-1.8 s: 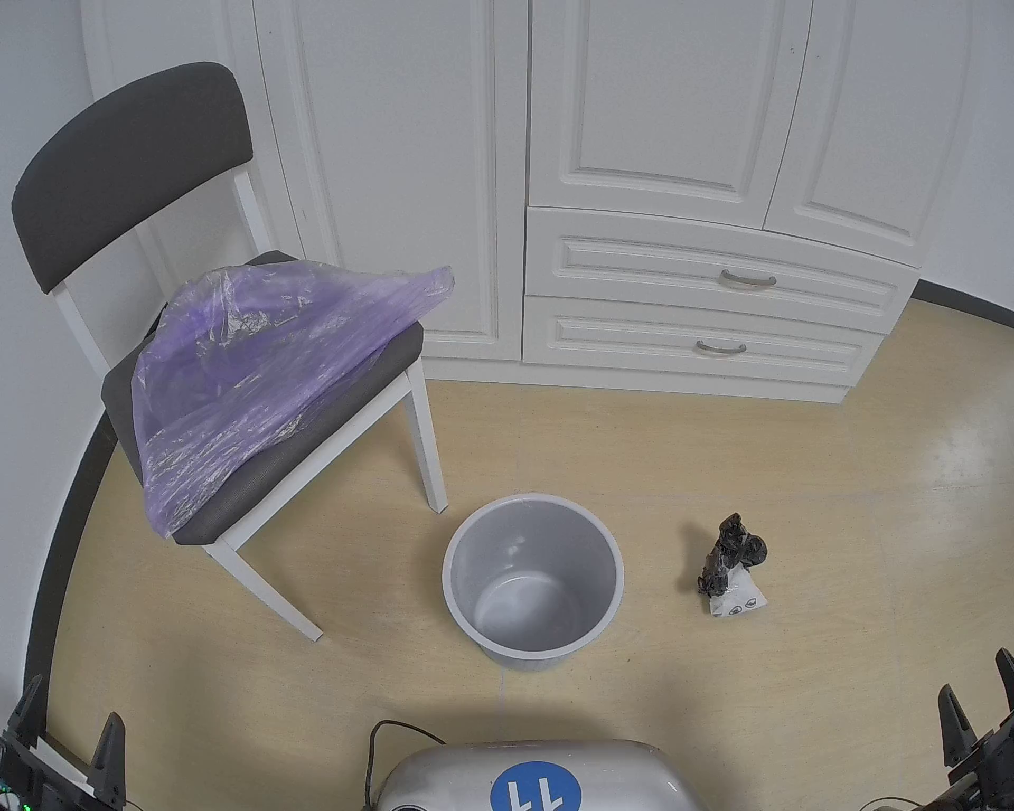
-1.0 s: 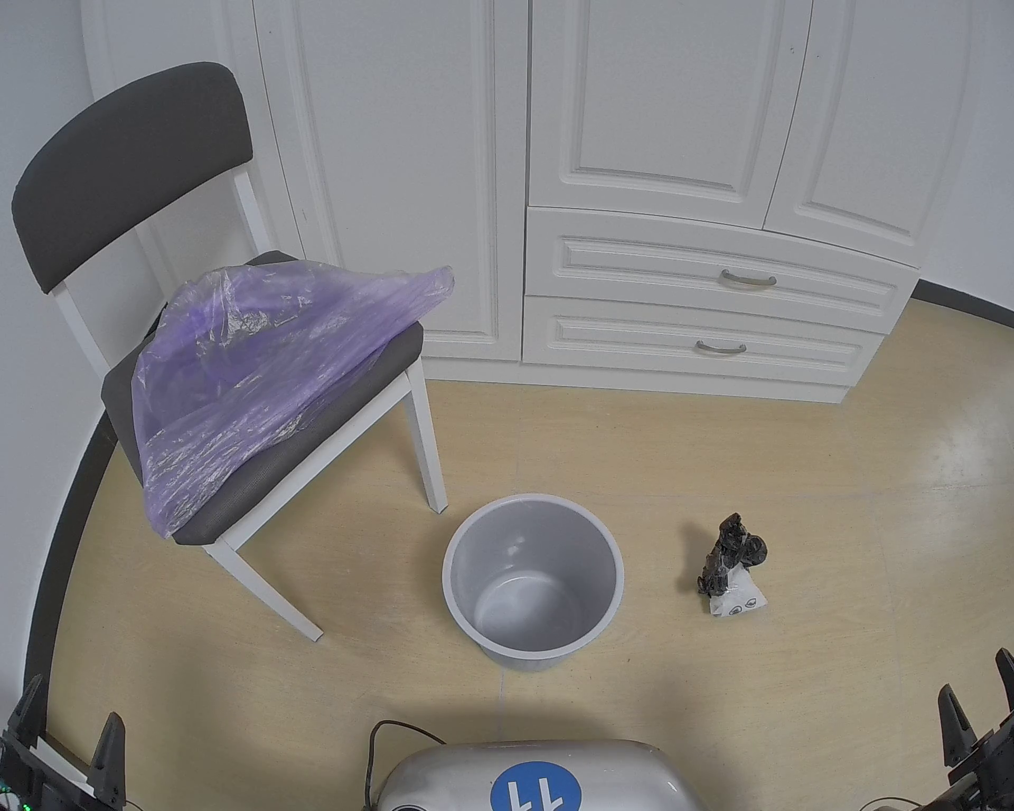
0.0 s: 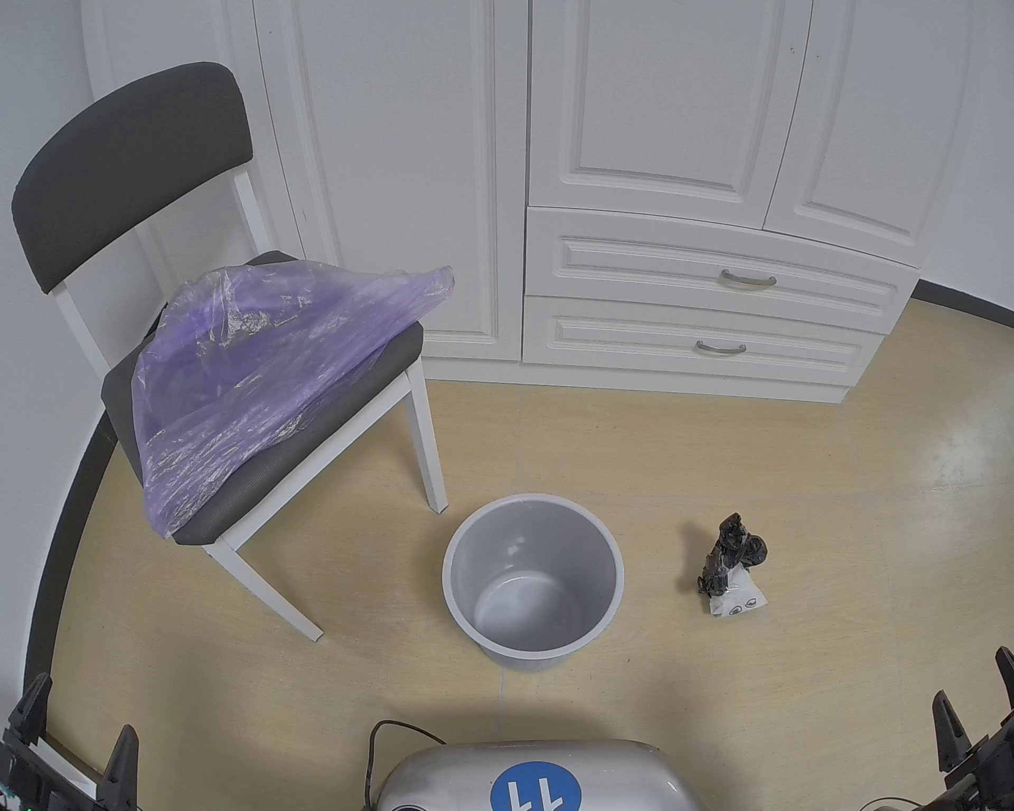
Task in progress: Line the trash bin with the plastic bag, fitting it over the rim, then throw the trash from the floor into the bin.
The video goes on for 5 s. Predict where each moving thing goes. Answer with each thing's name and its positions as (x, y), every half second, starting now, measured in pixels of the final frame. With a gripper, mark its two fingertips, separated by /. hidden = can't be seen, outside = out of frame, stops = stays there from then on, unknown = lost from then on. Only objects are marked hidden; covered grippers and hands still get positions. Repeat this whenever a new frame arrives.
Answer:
robot's left gripper: (49, 678)/(129, 726) (38, 671)/(107, 707) outside/(39, 658) outside/(44, 655) outside/(42, 551) outside/(68, 475) (32, 458)/(110, 491) (87, 472)/(164, 528) (104, 463)/(177, 520) (111, 462)/(178, 521) (101, 441)/(167, 492)
robot's right gripper: (940, 694)/(998, 652) (947, 687)/(1001, 651) (949, 685)/(1001, 652) (1011, 633)/outside (1010, 506)/outside (983, 380)/outside (930, 328)/(978, 344) (885, 372)/(940, 380) (873, 384)/(930, 390) stops

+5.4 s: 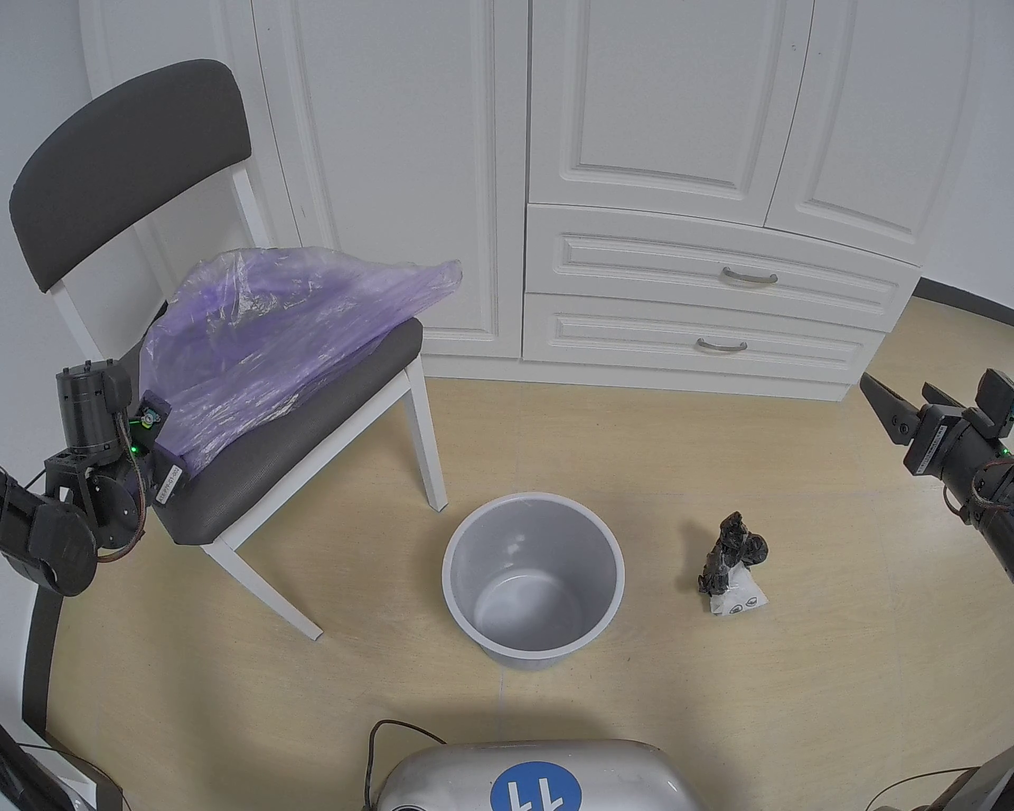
robot's left gripper: (108, 409)/(173, 455) (97, 365)/(168, 403) (98, 370)/(167, 411) (97, 374)/(166, 414) (134, 388)/(140, 391) (131, 404)/(135, 406) (118, 436)/(123, 438) (119, 415)/(124, 417) (123, 415)/(128, 416) (124, 409)/(129, 409) (126, 374)/(131, 374)
robot's right gripper: (866, 380)/(924, 389) (865, 382)/(923, 392) (858, 386)/(917, 392) (856, 384)/(917, 386) (857, 387)/(917, 388) (894, 366)/(964, 342) (932, 380)/(1005, 345) (969, 387)/outside (999, 388)/outside (969, 392)/outside (861, 394)/(930, 383)

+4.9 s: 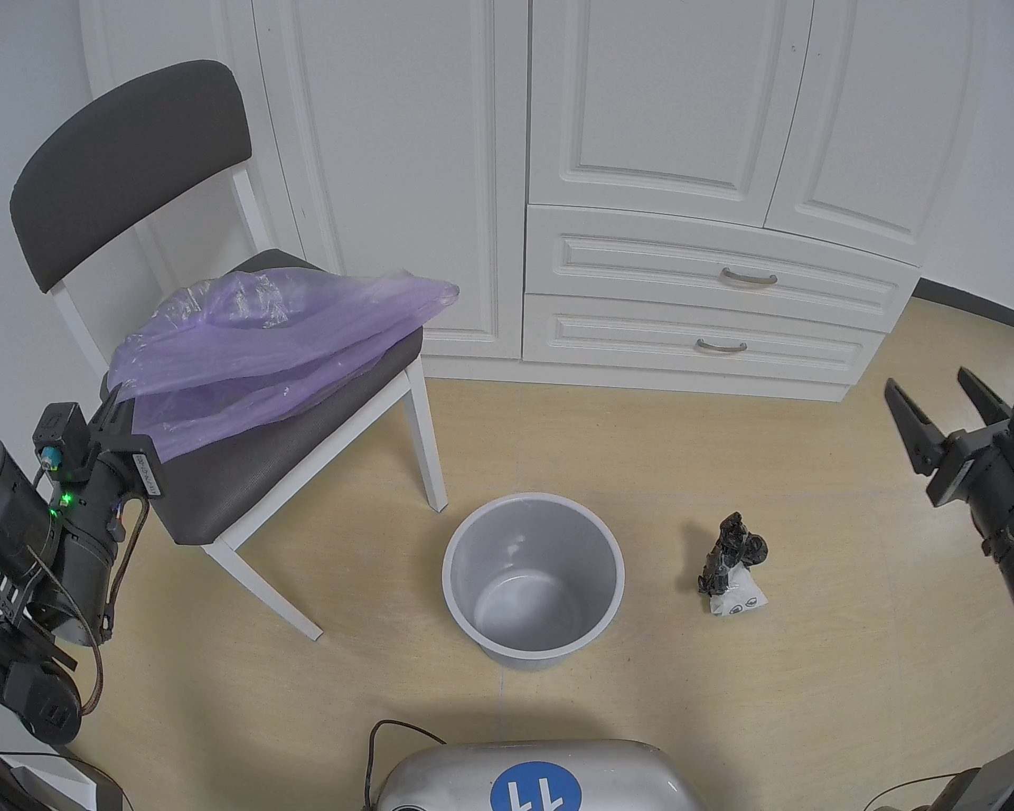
purple plastic bag: (263, 352) (296, 336) (330, 333) (359, 378) (362, 435) (337, 451) (322, 440) (300, 400) (284, 373) (280, 374) (278, 380)
robot's left gripper: (123, 392)/(128, 391) (183, 303)/(188, 303) (223, 248)/(229, 248) (216, 206)/(223, 206) (210, 194)/(217, 193) (192, 165)/(199, 164) (189, 163)/(196, 162) (136, 131)/(142, 128) (126, 117)/(132, 114) stops
robot's right gripper: (891, 385)/(959, 374) (780, 428)/(856, 415) (709, 460)/(792, 445) (658, 509)/(743, 490) (627, 571)/(708, 553) (612, 627)/(691, 603) (556, 649)/(646, 578) (524, 596)/(618, 546) (490, 536)/(591, 517) (486, 522)/(582, 513) (499, 501)/(590, 501)

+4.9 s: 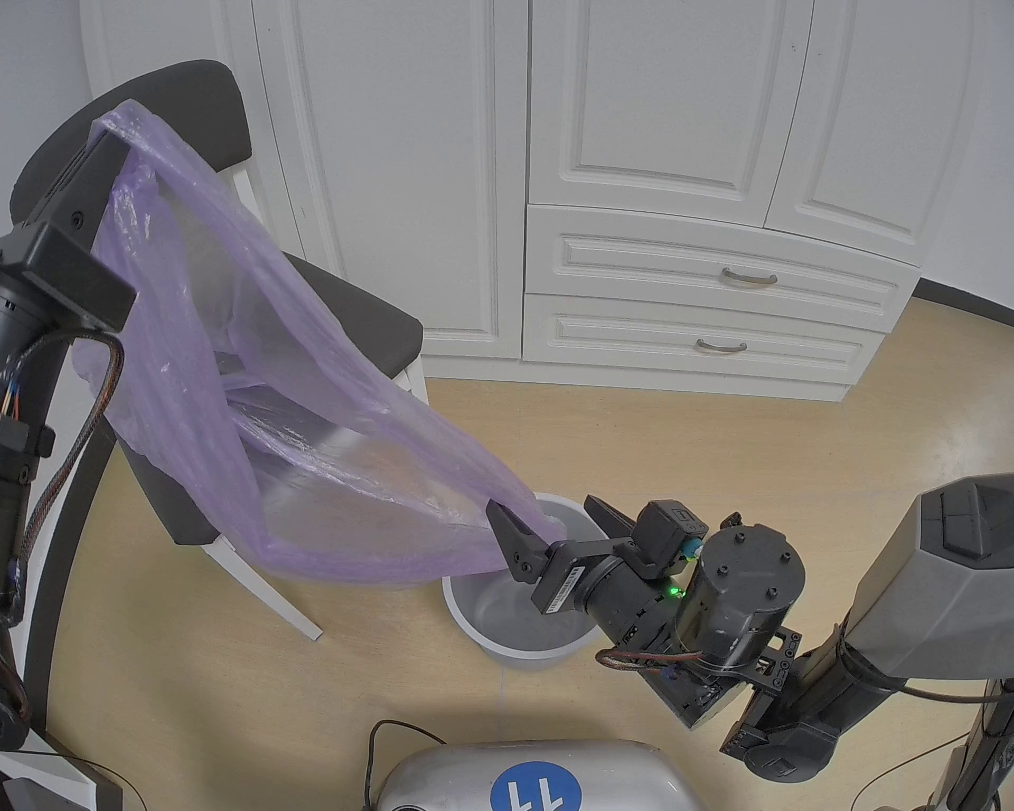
purple plastic bag: (279, 382) (274, 374) (269, 369) (271, 376) (267, 381) (270, 385) (278, 388) (306, 404) (355, 439) (420, 448) (486, 458)
robot's left gripper: (128, 117)/(134, 114) (129, 104)/(135, 101) (129, 94)/(134, 90) (130, 88)/(135, 84) (127, 79)/(132, 75) (136, 79)/(141, 74) (136, 78)/(141, 74) (146, 89)/(152, 85) (210, 182)/(217, 181) (288, 313)/(296, 315) (294, 396)/(301, 398)
robot's right gripper: (496, 503)/(588, 502) (511, 502)/(597, 504) (509, 520)/(591, 522) (494, 552)/(569, 557) (491, 556)/(564, 565) (484, 550)/(557, 560) (487, 551)/(556, 560) (529, 543)/(533, 544) (590, 488)/(594, 487) (698, 453)/(703, 451) (788, 481)/(792, 478)

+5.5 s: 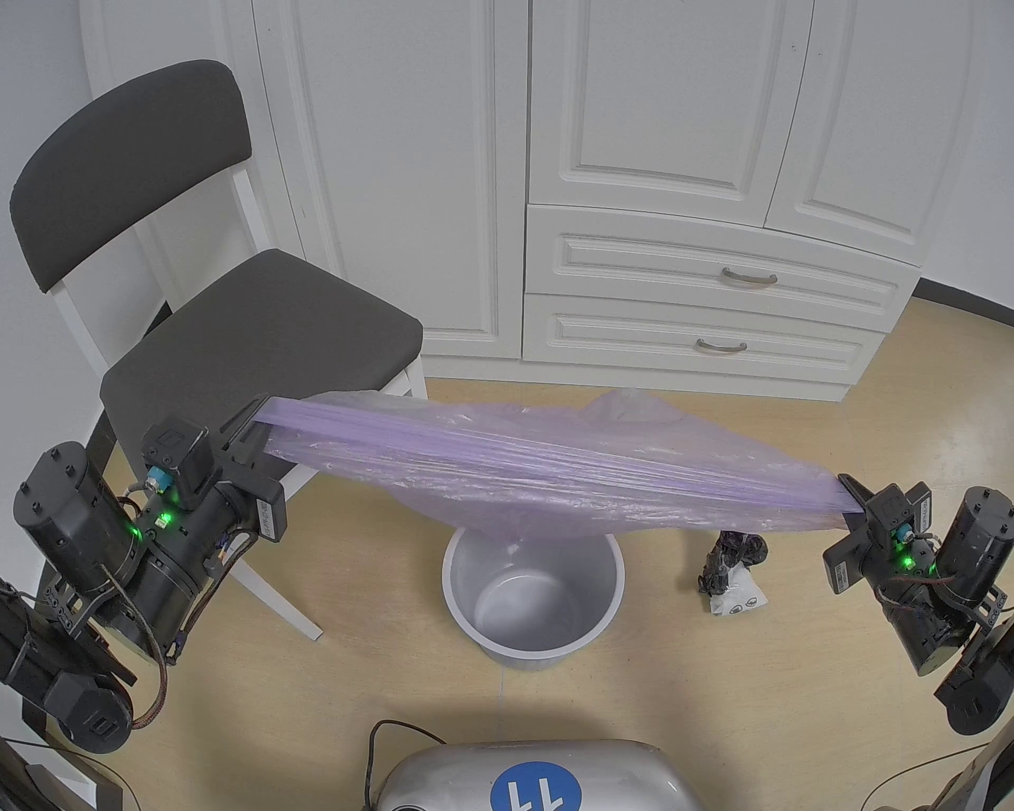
purple plastic bag: (551, 467) (543, 483) (534, 527) (560, 537) (554, 501) (547, 470) (547, 475) (548, 504) (555, 517) (558, 521) (561, 524)
robot's left gripper: (254, 400)/(260, 402) (240, 396)/(245, 398) (286, 406)/(292, 408) (393, 405)/(400, 407) (421, 347)/(428, 347) (290, 345)/(296, 346) (292, 367)/(298, 368) (292, 391)/(297, 392) (292, 396)/(297, 397) (292, 424)/(297, 425) (264, 439)/(268, 440)
robot's right gripper: (844, 483)/(848, 480) (844, 498)/(848, 495) (815, 506)/(819, 502) (780, 498)/(784, 495) (801, 512)/(805, 509) (835, 501)/(839, 499) (811, 504)/(814, 502) (798, 518)/(801, 516) (830, 499)/(832, 497) (852, 498)/(855, 495) (862, 514)/(865, 511)

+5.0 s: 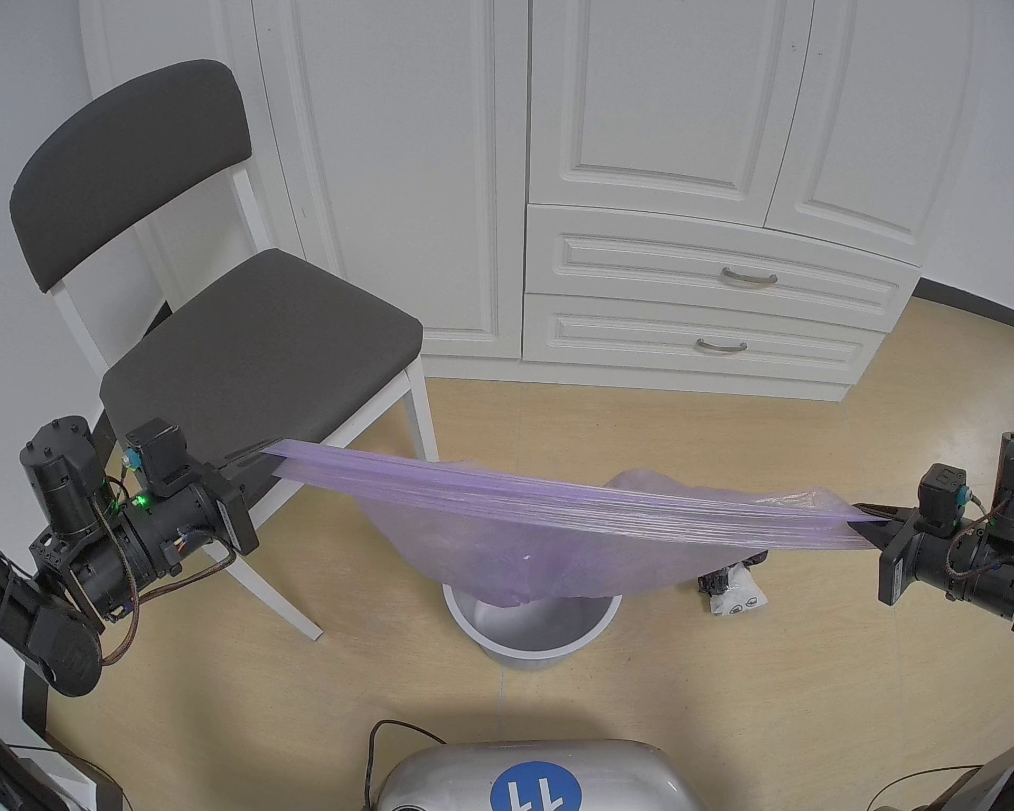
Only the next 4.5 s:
purple plastic bag: (561, 524) (567, 548) (599, 516) (582, 541) (565, 567) (558, 582) (554, 581) (551, 566) (561, 548) (570, 548)
robot's left gripper: (264, 439)/(268, 440) (338, 432)/(343, 434) (501, 428)/(507, 430) (506, 498)/(512, 500) (510, 495)/(515, 497) (528, 510)/(533, 511) (535, 514)/(540, 515) (520, 484)/(524, 483) (512, 467)/(516, 465) (518, 493)/(522, 492)
robot's right gripper: (862, 514)/(865, 511) (831, 498)/(834, 495) (723, 493)/(726, 490) (680, 536)/(684, 534) (660, 543)/(664, 541) (666, 547)/(670, 545) (654, 551)/(657, 550) (660, 516)/(664, 517) (681, 481)/(684, 482) (702, 463)/(704, 465)

